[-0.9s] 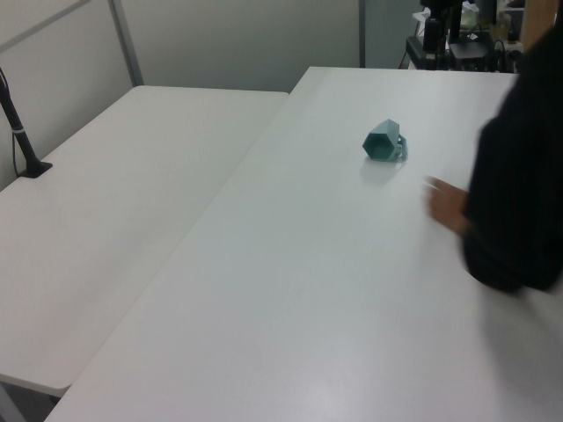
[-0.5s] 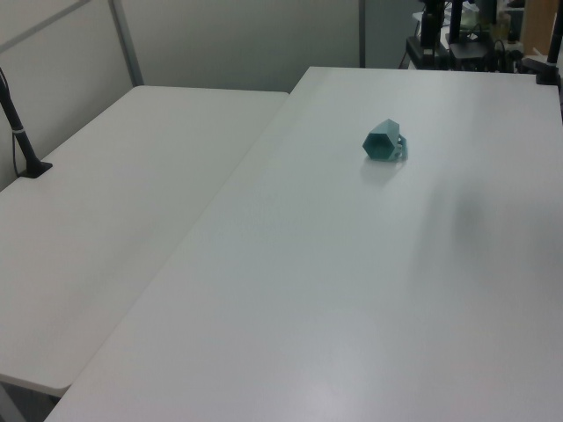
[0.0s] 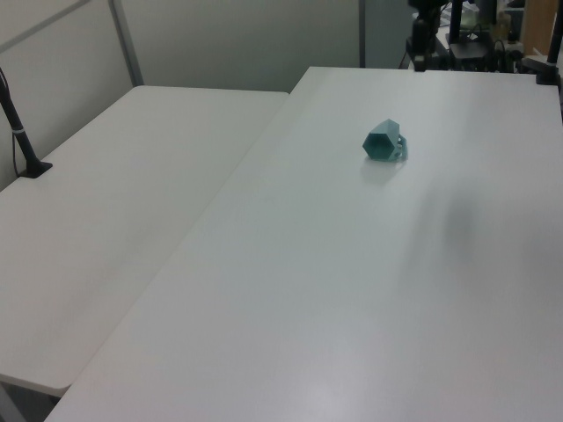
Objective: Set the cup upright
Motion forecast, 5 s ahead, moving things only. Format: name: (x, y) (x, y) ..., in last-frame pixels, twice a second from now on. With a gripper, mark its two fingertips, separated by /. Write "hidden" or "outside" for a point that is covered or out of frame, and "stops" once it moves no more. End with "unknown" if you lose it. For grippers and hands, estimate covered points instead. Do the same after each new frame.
teal faceted cup: (384, 142) (384, 142) (384, 142) (384, 142) (384, 142) (384, 142) (384, 142) (383, 137) (383, 119) (390, 105) (403, 151)
gripper: (429, 52)/(420, 69) (393, 87)/(380, 119) (386, 107)/(376, 144) (386, 118)/(379, 153) (388, 116)/(381, 150) (387, 119)/(380, 151) (385, 123)/(382, 140) (381, 125)/(380, 129) (387, 97)/(387, 98) (400, 85)/(399, 86) (417, 128)/(416, 129)

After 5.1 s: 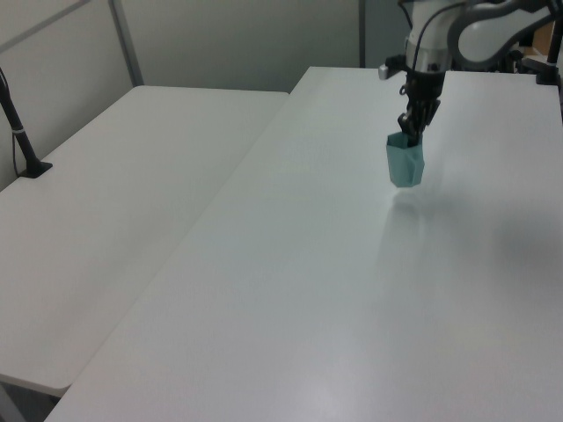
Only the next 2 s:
teal faceted cup: (406, 161) (406, 176) (408, 179) stops
gripper: (416, 142)/(415, 142) (417, 159)/(416, 159) (419, 162)/(417, 162) (419, 162)/(415, 165) (428, 115)/(408, 128)

